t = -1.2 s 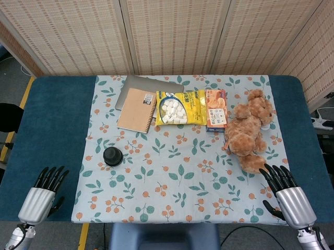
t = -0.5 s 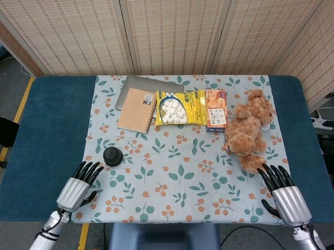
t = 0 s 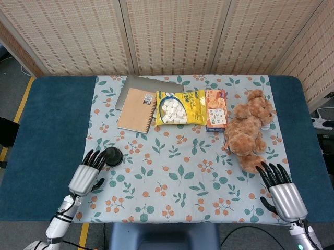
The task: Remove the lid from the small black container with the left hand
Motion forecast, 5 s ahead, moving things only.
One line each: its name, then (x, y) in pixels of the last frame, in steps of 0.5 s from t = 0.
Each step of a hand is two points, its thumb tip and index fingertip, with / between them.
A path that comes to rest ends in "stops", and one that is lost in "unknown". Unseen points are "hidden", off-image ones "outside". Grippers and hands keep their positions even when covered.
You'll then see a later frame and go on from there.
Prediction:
black cup-shaped lid: (112, 156) (112, 156) (113, 155) (112, 152) (111, 151) (115, 149) (106, 140) (94, 140) (95, 138) (96, 141) (100, 148)
round black container base: (113, 157) (113, 157) (114, 156) (113, 154) (112, 153) (117, 152) (111, 143) (96, 139) (98, 139) (99, 145) (101, 151)
left robot hand: (103, 179)/(109, 154) (109, 175)/(116, 150) (113, 171)/(118, 146) (110, 166)/(115, 141) (109, 162)/(113, 140) (113, 160)/(116, 140) (105, 150)/(98, 131) (104, 152)/(91, 142) (101, 149)/(90, 136) (97, 151)/(98, 134) (101, 158)/(106, 141)

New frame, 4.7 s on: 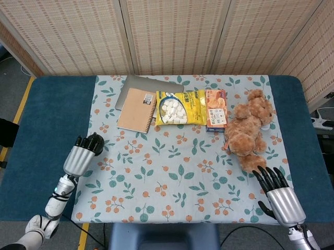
black cup-shaped lid: (94, 144) (104, 152) (106, 155) (105, 158) (106, 161) (106, 162) (105, 161) (105, 162) (106, 161) (102, 156) (85, 155)
round black container base: (95, 146) (105, 154) (107, 157) (106, 160) (107, 163) stops
left robot hand: (97, 153)/(101, 137) (103, 162)/(110, 144) (104, 166)/(112, 143) (101, 170)/(108, 146) (104, 176)/(112, 151) (105, 174)/(113, 149) (104, 173)/(113, 148) (103, 172)/(110, 151) (103, 170)/(109, 151) (97, 166)/(103, 146) (81, 164)/(85, 143)

